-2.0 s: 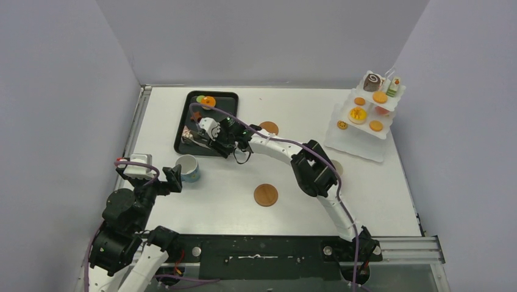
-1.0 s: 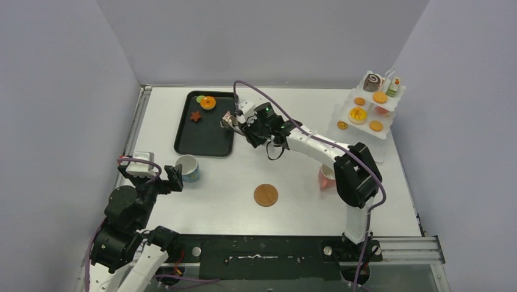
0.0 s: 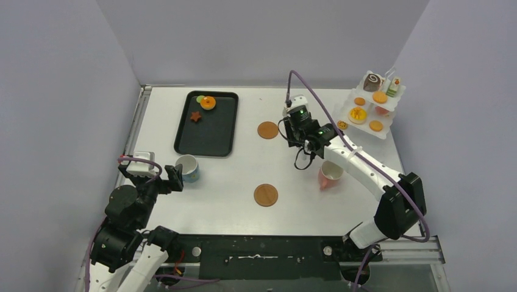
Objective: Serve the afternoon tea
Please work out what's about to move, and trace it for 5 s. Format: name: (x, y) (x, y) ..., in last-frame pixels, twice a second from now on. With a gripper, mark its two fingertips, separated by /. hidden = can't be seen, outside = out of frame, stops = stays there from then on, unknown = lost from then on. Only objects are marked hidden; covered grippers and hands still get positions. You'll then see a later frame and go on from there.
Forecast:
serving tongs: (300, 137) (321, 144) (338, 150) (347, 154) (355, 157) (356, 156) (357, 153) (358, 152) (358, 157) (358, 168) (359, 171)
robot's right gripper: (293, 138)/(303, 135) (318, 145)/(328, 145) (332, 151)/(342, 152) (341, 157)/(351, 159) (350, 158)/(360, 161) (351, 155)/(361, 158) (355, 150)/(365, 153) (355, 150)/(367, 153) (356, 151)/(368, 155) (348, 153)/(365, 159) (353, 166)/(374, 180)

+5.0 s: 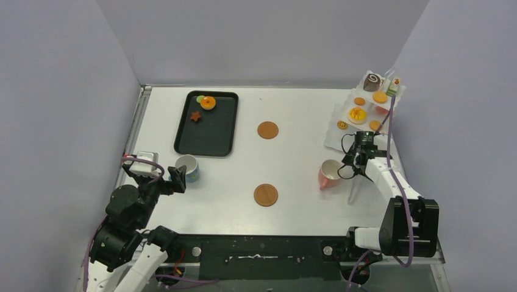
serving tongs: (359, 171) (359, 171) (359, 171) (358, 170) (358, 170) (358, 170) (359, 170) (360, 169) (365, 163) (358, 155) (327, 148)
robot's right gripper: (352, 164)/(373, 178) (350, 169)/(370, 183) (350, 170)/(366, 181) (350, 172)/(363, 180) (356, 168)/(366, 174) (349, 169)/(369, 181) (352, 174)/(364, 181) (355, 174)/(363, 179) (360, 167)/(368, 173) (348, 155)/(356, 160) (315, 150)/(324, 151)

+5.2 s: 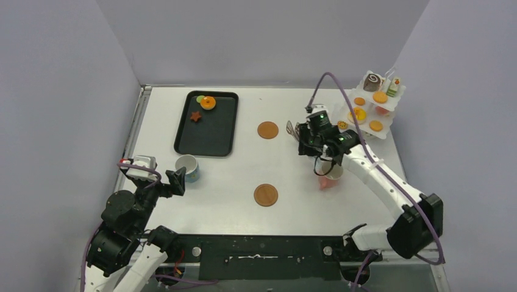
serving tongs: (312, 145) (292, 160) (284, 167) (286, 169) (286, 168) (286, 168) (289, 165) (293, 159) (283, 147) (252, 137) (226, 136)
robot's right gripper: (300, 149)/(310, 149) (278, 164)/(288, 160) (284, 175)/(296, 171) (283, 175)/(299, 172) (283, 173)/(297, 171) (282, 171)/(296, 169) (284, 169)/(296, 168) (289, 159)/(300, 157) (273, 147)/(284, 144) (241, 136)/(250, 132) (213, 137)/(221, 130)

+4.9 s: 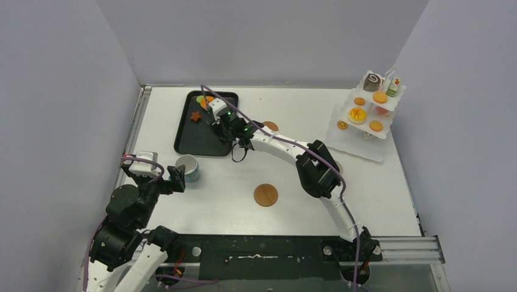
star-shaped cookie: (195, 116) (195, 116) (195, 116) (194, 116) (194, 116) (201, 114) (214, 108) hidden hidden hidden hidden
serving tongs: (229, 136) (218, 136) (217, 135) (215, 136) (215, 136) (222, 134) (236, 131) (266, 131) (301, 137) (324, 141) (330, 144)
robot's right gripper: (221, 136)/(229, 130) (215, 135)/(222, 127) (214, 134)/(221, 126) (212, 134)/(219, 126) (211, 132)/(217, 126) (215, 133)/(222, 127) (228, 126)/(236, 120) (264, 118)/(274, 113) (305, 135)/(315, 132) (327, 146)/(337, 143) (334, 150)/(344, 147)

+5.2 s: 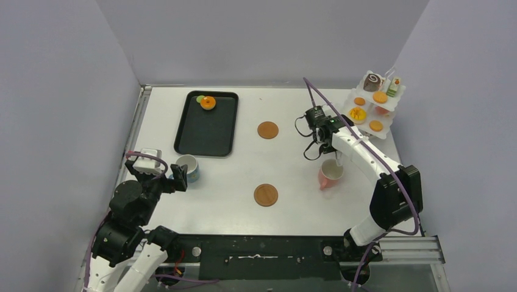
serving tongs: (333, 145) (333, 144) (330, 141) (312, 134) (290, 128) (260, 129) (241, 128) (231, 123) stops
robot's right gripper: (336, 150)/(346, 147) (336, 151)/(346, 148) (333, 145)/(343, 141) (317, 138)/(326, 134) (284, 130)/(294, 127) (248, 128)/(257, 125) (225, 125)/(234, 118) (225, 125)/(233, 117) (222, 121)/(231, 112) (223, 132)/(236, 119) (227, 130)/(235, 122)

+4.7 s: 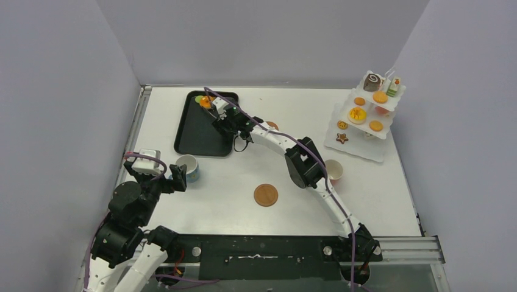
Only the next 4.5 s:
orange donut pastry: (207, 102) (208, 102) (208, 102) (206, 102) (228, 97) (252, 93) hidden hidden hidden hidden
serving tongs: (229, 123) (230, 123) (230, 123) (229, 122) (248, 122) (268, 123) (294, 132) (322, 143) (340, 150) (351, 155)
robot's right gripper: (224, 132)/(237, 120) (228, 129)/(235, 122) (228, 129)/(235, 122) (227, 128)/(234, 122) (235, 130)/(243, 124) (261, 128)/(271, 123) (293, 143)/(305, 140) (321, 153)/(333, 152) (332, 164)/(344, 164) (346, 167)/(358, 170)

